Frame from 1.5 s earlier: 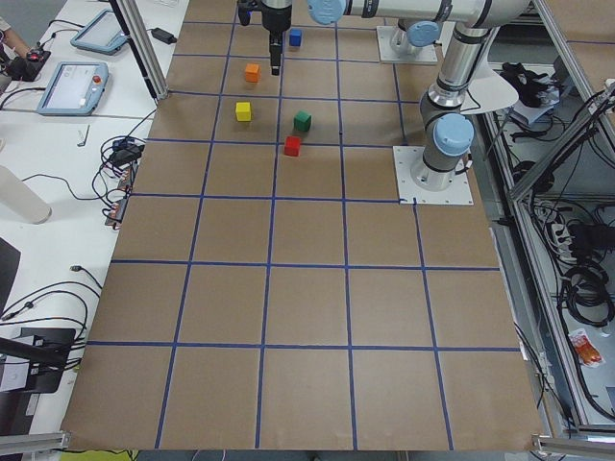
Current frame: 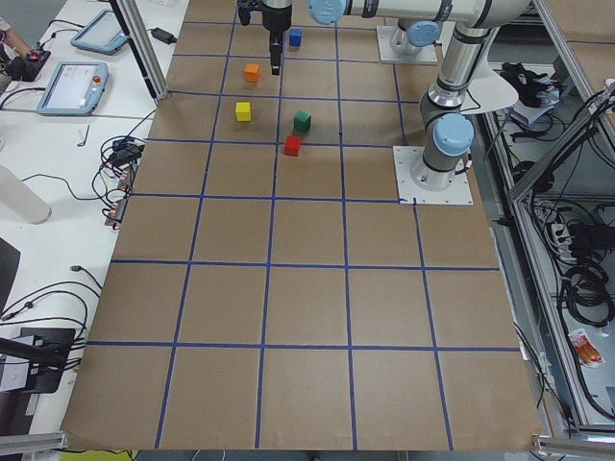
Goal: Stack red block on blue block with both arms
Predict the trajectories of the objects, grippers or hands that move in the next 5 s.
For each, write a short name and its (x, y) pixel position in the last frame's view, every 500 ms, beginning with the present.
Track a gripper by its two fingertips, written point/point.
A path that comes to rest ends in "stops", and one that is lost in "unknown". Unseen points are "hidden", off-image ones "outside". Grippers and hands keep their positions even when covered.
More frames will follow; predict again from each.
red block: (292, 146) (292, 146) (292, 146) (292, 146) (292, 146) (292, 146) (292, 146) (292, 146) (292, 146) (287, 140) (277, 130)
robot's left gripper: (276, 75)/(277, 56) (276, 76)/(277, 57) (276, 75)/(277, 57) (276, 75)/(277, 57) (276, 76)/(277, 57) (277, 78)/(278, 59) (277, 103)/(278, 85) (288, 138)/(289, 120) (295, 154)/(296, 136) (294, 154)/(296, 138) (290, 151)/(292, 141)

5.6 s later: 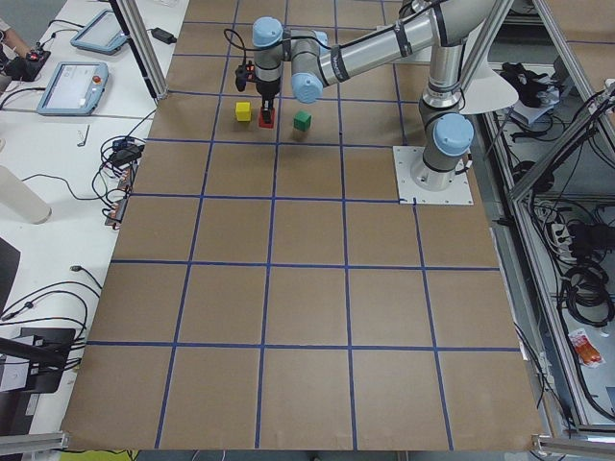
red block: (266, 118) (267, 98) (268, 80) (273, 82) (276, 84) stops
robot's left gripper: (269, 123)/(271, 112) (264, 99)/(265, 89) (272, 84)/(272, 74) (277, 84)/(277, 75) (280, 89)/(280, 77) (269, 85)/(270, 68) (258, 80)/(260, 63) (265, 65)/(266, 48) (267, 72)/(267, 53) (275, 73)/(275, 55) (280, 74)/(280, 57)
robot's right gripper: outside outside outside outside outside outside outside (289, 29)/(291, 15) (283, 58)/(286, 44) (282, 75)/(286, 61) (282, 84)/(285, 69)

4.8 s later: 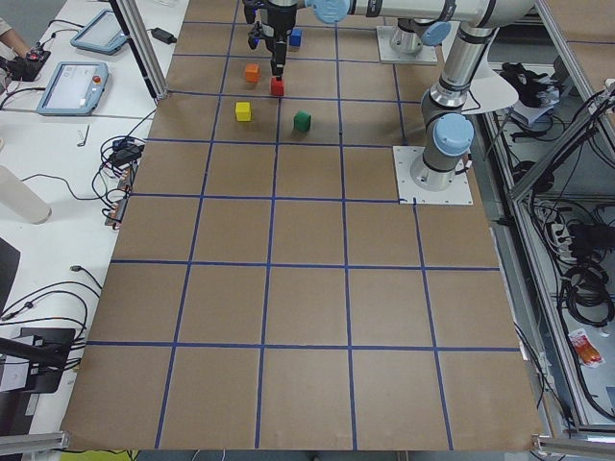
red block: (277, 86) (277, 86) (277, 86) (277, 83) (277, 79) (278, 74) (284, 56) (289, 37) (294, 21) stops
robot's right gripper: (283, 81)/(287, 66) (280, 87)/(283, 73) (280, 89)/(283, 75) (280, 91)/(283, 78) (279, 90)/(281, 81) (281, 76)/(283, 67) (288, 47)/(290, 39) (294, 29)/(295, 21) (300, 24)/(300, 16) stops

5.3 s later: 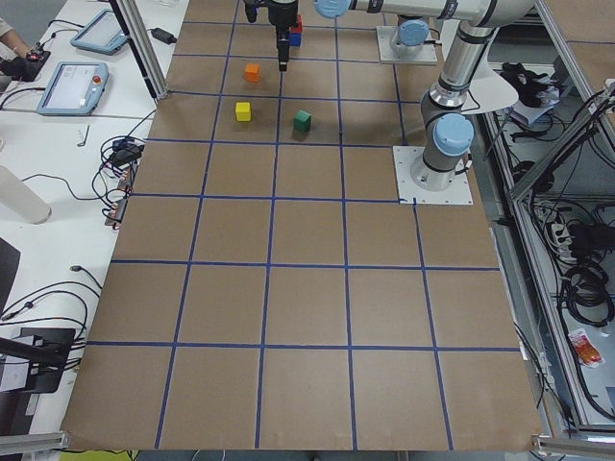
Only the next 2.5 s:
robot's right gripper: (301, 26)/(301, 18) (302, 27)/(301, 19) (302, 28)/(301, 16) (302, 17)/(302, 4) outside outside

